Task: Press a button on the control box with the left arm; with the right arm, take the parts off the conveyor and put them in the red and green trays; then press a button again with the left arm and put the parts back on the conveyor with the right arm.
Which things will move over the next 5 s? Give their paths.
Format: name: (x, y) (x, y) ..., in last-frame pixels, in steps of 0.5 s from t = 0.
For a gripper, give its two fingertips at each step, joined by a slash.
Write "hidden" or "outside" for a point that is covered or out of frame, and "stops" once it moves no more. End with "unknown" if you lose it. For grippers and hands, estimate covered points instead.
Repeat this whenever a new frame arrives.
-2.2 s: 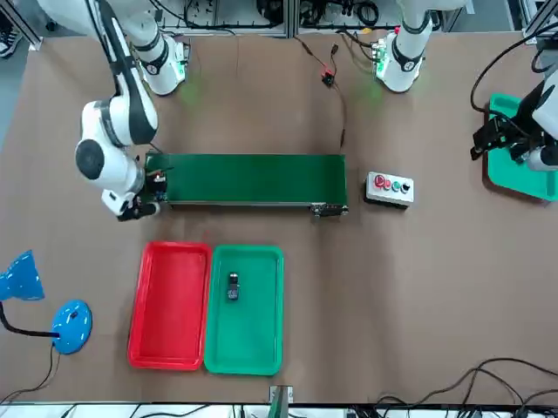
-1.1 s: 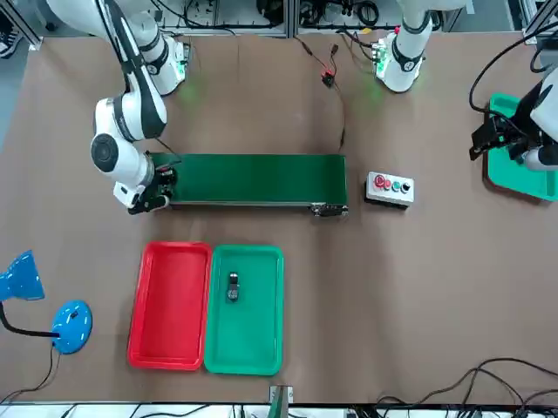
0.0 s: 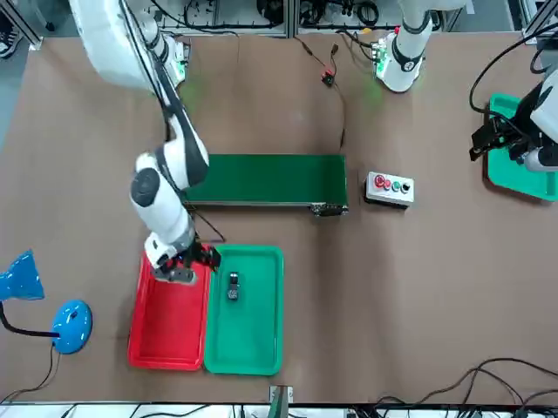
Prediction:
left gripper: (192, 263)/(215, 266) (204, 271)/(227, 274) (216, 279)/(238, 281) (224, 284)/(245, 286) (225, 285)/(243, 286) (226, 286)/(242, 287) (227, 286)/(241, 287) (227, 285)/(239, 286) (229, 278)/(241, 279) (239, 253)/(251, 254) (249, 228)/(262, 230)
right gripper: (472, 160)/(474, 144) (471, 160)/(473, 144) (470, 160)/(472, 144) (469, 159)/(471, 143) (466, 159)/(468, 143) (464, 159)/(466, 142) stops

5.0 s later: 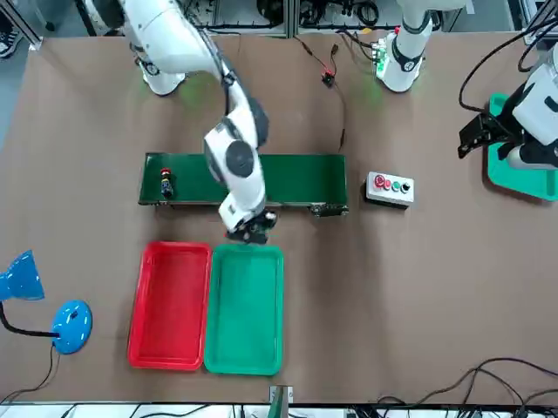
left gripper: (249, 228)/(262, 230) (267, 205)/(279, 206) (280, 180)/(292, 181) (278, 182)/(291, 182) (277, 183)/(289, 184) (276, 184)/(288, 185) (273, 184)/(290, 185) (269, 195)/(290, 197) (206, 252)/(232, 257) (116, 229)/(152, 235) (53, 201)/(95, 205)

